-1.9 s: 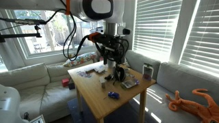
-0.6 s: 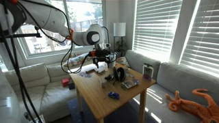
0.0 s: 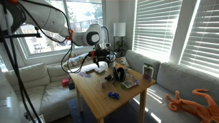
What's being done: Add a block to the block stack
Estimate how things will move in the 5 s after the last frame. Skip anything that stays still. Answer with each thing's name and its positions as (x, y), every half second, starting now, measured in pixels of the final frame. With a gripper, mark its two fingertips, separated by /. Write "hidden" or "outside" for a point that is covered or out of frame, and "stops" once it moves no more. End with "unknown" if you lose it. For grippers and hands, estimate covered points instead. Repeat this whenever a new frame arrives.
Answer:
gripper: (109, 67)/(99, 67) (109, 67)/(100, 67) (106, 68)/(99, 67) (104, 72)/(98, 70) (105, 70)/(100, 69) (107, 70)/(101, 68) (107, 71)/(102, 69) (107, 71)/(102, 69) (105, 71)/(99, 69) (106, 72)/(100, 70) (104, 72)/(101, 71)

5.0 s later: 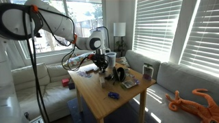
light wooden block: (102, 71) (101, 66) (101, 62) (100, 62) (99, 65) (99, 66) (100, 70) (102, 74) (102, 76) stops
gripper: (104, 72)/(101, 71) (103, 68)/(101, 68) (103, 61)/(100, 62) (102, 62)/(99, 63) (101, 65)/(97, 66) (101, 66)/(97, 67) (101, 70)/(98, 71) (105, 75)/(101, 75) (104, 76)/(101, 77) stops

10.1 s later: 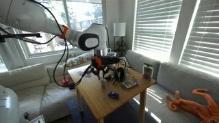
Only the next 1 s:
gripper: (103, 79)/(100, 79) (105, 78)/(98, 79) (108, 68)/(97, 71)

